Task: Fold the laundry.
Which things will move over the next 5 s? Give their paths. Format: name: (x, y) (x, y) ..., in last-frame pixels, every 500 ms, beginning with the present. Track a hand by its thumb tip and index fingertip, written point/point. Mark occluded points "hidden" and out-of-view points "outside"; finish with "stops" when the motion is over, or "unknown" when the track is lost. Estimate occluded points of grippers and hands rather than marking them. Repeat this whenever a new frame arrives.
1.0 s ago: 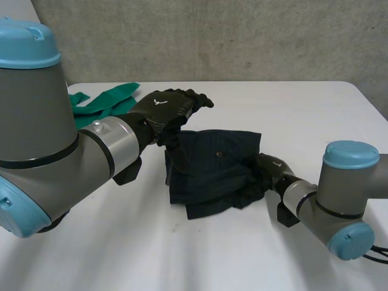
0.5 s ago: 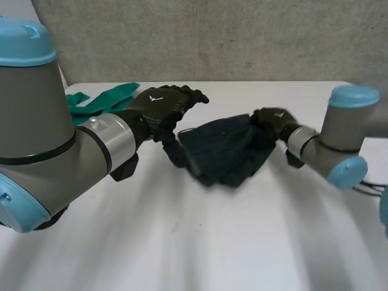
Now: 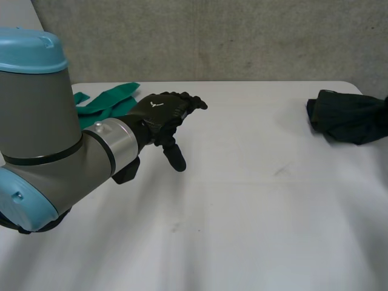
green towel: (95, 117) (95, 117) (95, 117) (95, 117) (95, 117) (95, 115) (96, 119) (96, 120) (200, 182) (235, 220) (235, 220)
left robot hand: (181, 169)/(205, 107) (157, 141)/(174, 80) (133, 114)/(144, 53) (110, 96)/(115, 40) (89, 110)/(93, 84) (75, 107)/(80, 84) (71, 116)/(77, 94) (79, 120)/(86, 102) (215, 210)/(242, 158) (166, 196)/(190, 136) (147, 231)/(168, 185)
right robot hand: outside outside outside (336, 82)/(336, 24) (265, 196)/(246, 140) (254, 219)/(232, 162) (261, 217)/(241, 160) (264, 216)/(244, 160) (305, 178)/(292, 122) (298, 183)/(272, 130) (305, 219)/(267, 173)

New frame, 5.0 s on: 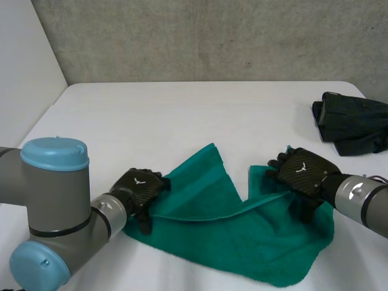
green towel: (235, 220) (241, 218) (210, 194) (179, 170) (149, 146) (151, 147) (173, 163) (174, 134) (164, 130) (171, 128) (179, 126)
left robot hand: (147, 231)/(168, 185) (142, 225)/(156, 200) (130, 181)/(141, 156) (118, 138)/(127, 112) (105, 94)/(113, 68) (102, 85)/(109, 62) (95, 116)/(102, 98) (107, 67)/(112, 52) (125, 93)/(132, 72) (124, 76)/(132, 54) (124, 59)/(132, 37)
right robot hand: (305, 219)/(267, 173) (301, 175)/(279, 152) (274, 185)/(256, 152) (247, 196)/(234, 152) (221, 206)/(212, 152) (240, 171)/(238, 150) (320, 111)/(311, 100) (302, 53)/(295, 39) (250, 144)/(235, 96) (260, 141)/(248, 105) (269, 139)/(261, 114)

